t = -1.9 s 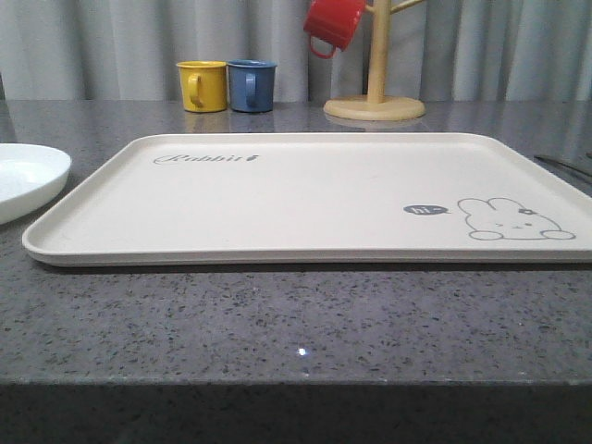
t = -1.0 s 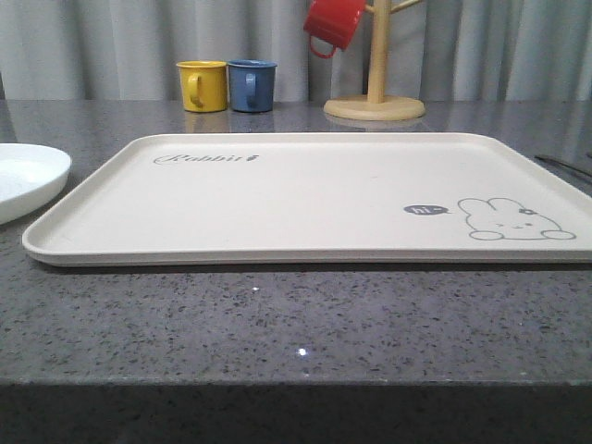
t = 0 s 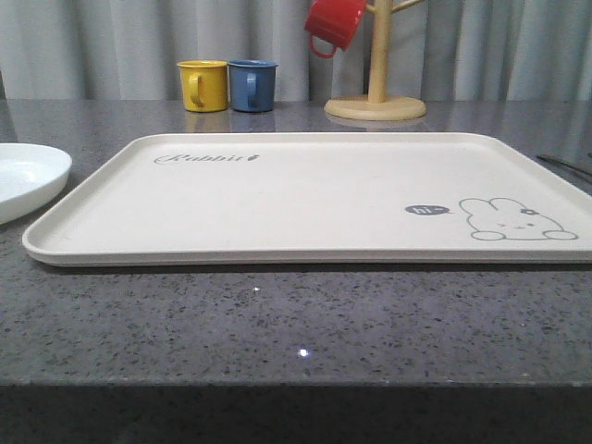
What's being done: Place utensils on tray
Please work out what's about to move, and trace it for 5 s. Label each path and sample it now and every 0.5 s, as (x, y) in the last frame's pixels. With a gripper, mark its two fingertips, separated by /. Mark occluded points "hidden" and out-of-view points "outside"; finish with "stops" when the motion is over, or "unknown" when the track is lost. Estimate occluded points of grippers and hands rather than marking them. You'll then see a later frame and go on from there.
white plate: (28, 181) (28, 181) (28, 181) (28, 181) (24, 181) (4, 178) (26, 49) (146, 39) (177, 96) (207, 153) (226, 188)
robot's left gripper: outside outside outside outside outside outside (13, 17)/(14, 17) (222, 4)/(223, 4) (282, 163)/(283, 164) (306, 167)/(311, 170) (301, 133)/(335, 145)

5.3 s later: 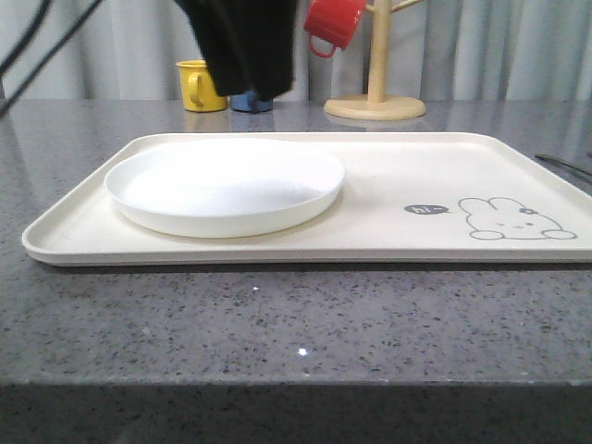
metal fork: (566, 166) (566, 166) (566, 166) (566, 166) (566, 166) (566, 166) (566, 166) (566, 166) (566, 166) (568, 166) (561, 105)
robot's left gripper: (246, 68)/(261, 72) outside outside outside outside stops

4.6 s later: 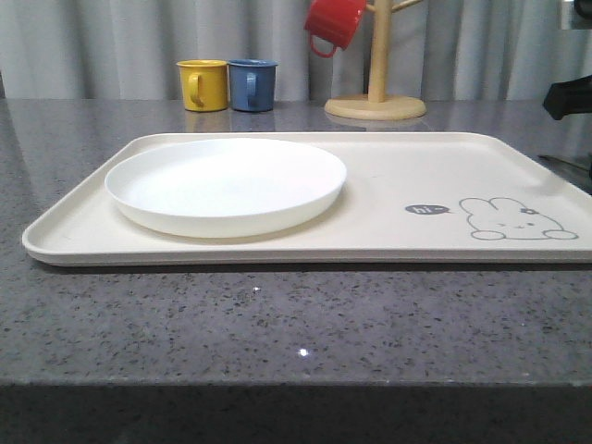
metal fork: (568, 166) (559, 95) (477, 136) (402, 182) (397, 190) stops
robot's right gripper: outside outside (423, 122)/(432, 123) (390, 164)/(398, 165) (386, 174)/(394, 174) (375, 150)/(420, 152) (393, 28)/(442, 24) (547, 6)/outside outside outside outside

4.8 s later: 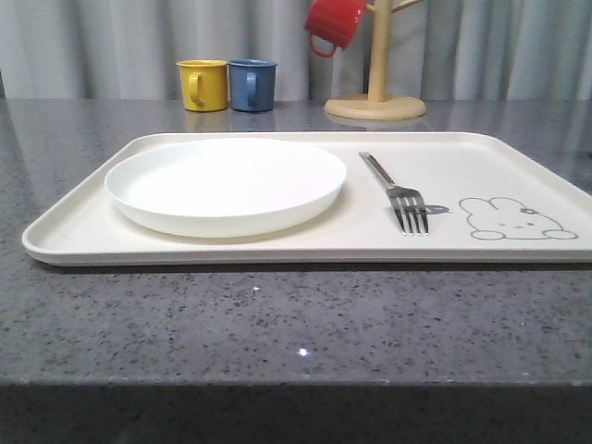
pair of metal chopsticks: (589, 155) hidden hidden (542, 92) (466, 172) (458, 196) stops
robot's right gripper: outside outside outside (542, 84)/(559, 84) (455, 161)/(472, 163) (449, 185)/(466, 186) (427, 169)/(470, 172) (455, 64)/(504, 61) outside outside outside

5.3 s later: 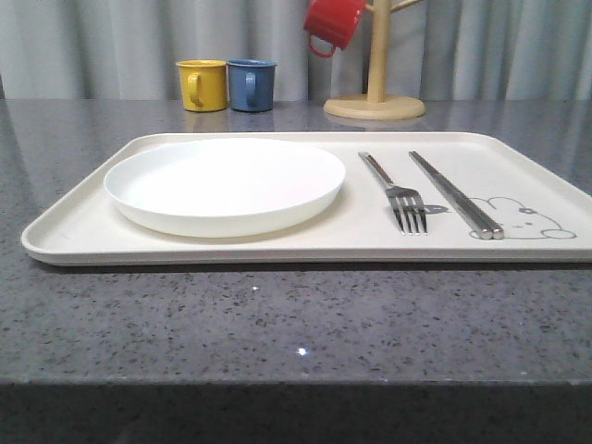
metal spoon: hidden hidden (571, 34) (538, 132) (528, 178) (525, 190) (524, 198) stops
robot's right gripper: outside outside outside (519, 123)/(528, 123) (509, 160)/(518, 161) (506, 176)/(516, 177) (498, 183)/(522, 184) (474, 66)/(522, 69) outside outside outside

